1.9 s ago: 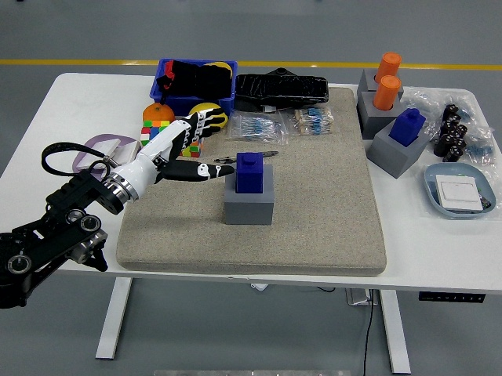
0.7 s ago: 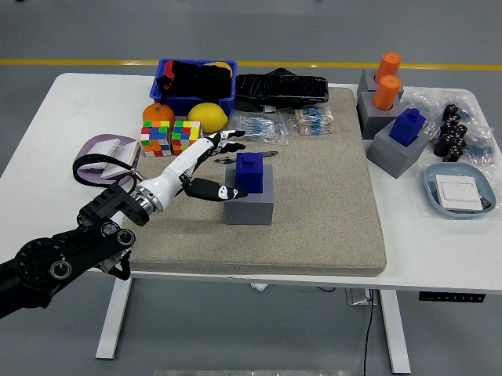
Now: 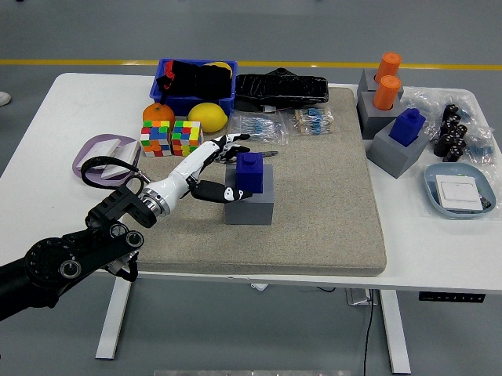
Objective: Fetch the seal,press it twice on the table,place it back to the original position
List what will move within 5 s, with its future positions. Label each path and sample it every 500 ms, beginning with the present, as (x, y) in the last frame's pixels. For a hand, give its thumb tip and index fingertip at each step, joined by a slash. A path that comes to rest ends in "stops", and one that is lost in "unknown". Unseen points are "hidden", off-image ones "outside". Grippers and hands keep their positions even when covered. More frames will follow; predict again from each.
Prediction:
blue square seal: (249, 173) (249, 173) (249, 173) (249, 170) (249, 155) (206, 129) (187, 150) (179, 162) (176, 173) (174, 184) (175, 181)
black and white robot hand: (252, 194)/(249, 136) (254, 193)/(253, 139) (253, 188)/(251, 139) (254, 178)/(250, 131) (253, 163)/(248, 114) (212, 136)/(194, 89) (194, 155)/(179, 113) (185, 168)/(171, 128) (182, 179)/(169, 139) (181, 188)/(167, 152) (182, 187)/(167, 150)

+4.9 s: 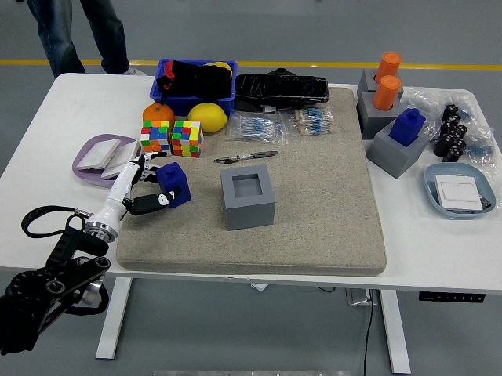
blue square seal: (173, 185) (180, 164) (219, 143) (247, 157) (248, 166) (246, 172) (246, 172) (246, 172) (246, 173) (247, 176) (248, 177)
black and white robot hand: (180, 190)/(166, 154) (187, 172)/(172, 132) (224, 150)/(214, 104) (252, 168)/(249, 119) (253, 175)/(249, 128) (251, 179)/(248, 134) (250, 180)/(247, 135) (251, 181)/(248, 135) (251, 182)/(247, 137) (252, 186)/(249, 141) (254, 189)/(252, 144)

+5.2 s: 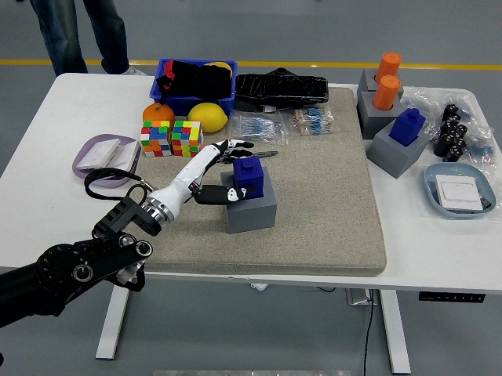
black and white robot hand: (255, 190)/(253, 145) (255, 194)/(254, 144) (262, 194)/(253, 137) (218, 125)/(204, 83) (147, 78)/(120, 43) (82, 53)/(41, 17) (66, 45)/(23, 7) (66, 46)/(23, 9) (74, 60)/(33, 23) (83, 80)/(45, 45) (81, 78)/(44, 45)

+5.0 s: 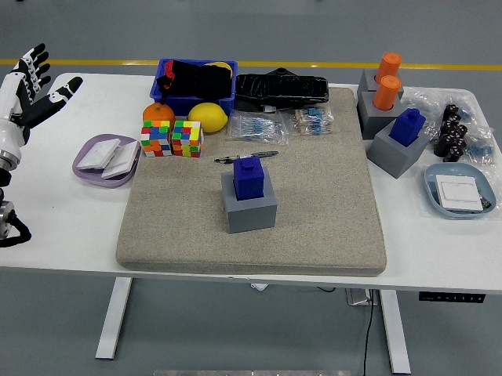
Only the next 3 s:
black and white robot hand: (81, 78)/(44, 45) (87, 75)/(51, 40) (90, 72)/(55, 35) (91, 70)/(54, 33) (92, 70)/(56, 33) stops

